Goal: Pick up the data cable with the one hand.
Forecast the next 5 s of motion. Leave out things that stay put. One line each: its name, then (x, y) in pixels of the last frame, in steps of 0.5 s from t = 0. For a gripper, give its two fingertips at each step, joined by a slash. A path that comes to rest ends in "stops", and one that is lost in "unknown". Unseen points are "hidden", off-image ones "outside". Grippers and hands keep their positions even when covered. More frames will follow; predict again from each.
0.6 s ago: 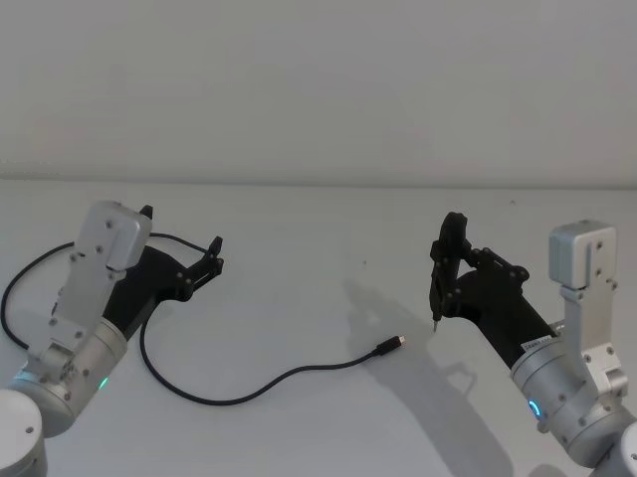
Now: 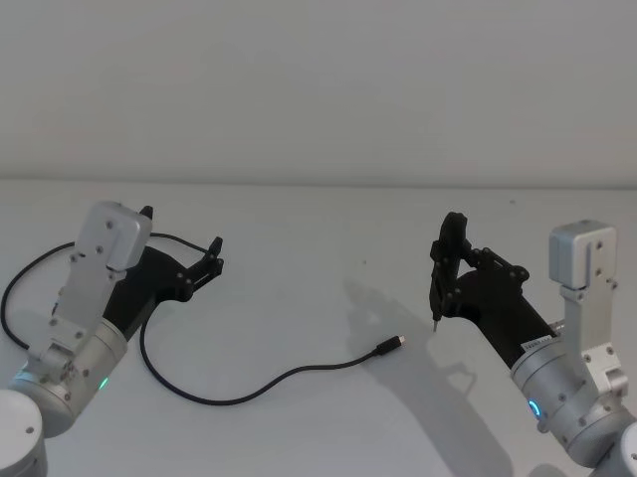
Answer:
left gripper: (148, 207)/(219, 238) (159, 210)/(227, 245) (170, 213)/(234, 251) (180, 217)/(242, 257) (212, 253)/(258, 302) (236, 287)/(277, 337) (256, 307)/(294, 360) (269, 321)/(305, 372) (277, 331)/(311, 377) (285, 341)/(314, 379) (291, 351)/(304, 369)

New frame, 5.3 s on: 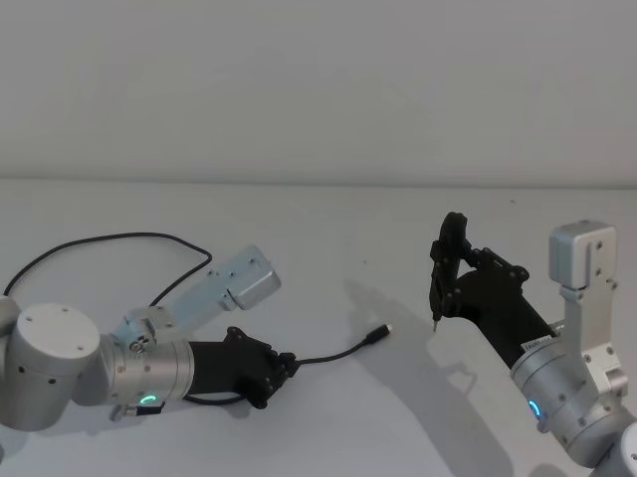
black data cable: (162, 321) (162, 321) (175, 304) (187, 290) (195, 281) stops
black test pen: (446, 263) (447, 262) (448, 233) (455, 201) (472, 166) (483, 143) (481, 136) (483, 133) (487, 139) (486, 142) (484, 144)
left gripper: (293, 357)/(298, 364) (293, 356)/(298, 363) (306, 318)/(311, 326) (317, 288)/(322, 296) (323, 267)/(328, 275) (326, 259)/(331, 268) stops
right gripper: (438, 245)/(463, 244) (439, 243)/(464, 242) (441, 214)/(466, 213) (448, 182)/(475, 182) (465, 146)/(492, 147) (476, 122)/(505, 124) (474, 114)/(504, 116) (475, 111)/(505, 113) (480, 116)/(509, 118) (478, 120)/(508, 122) (477, 123)/(506, 125)

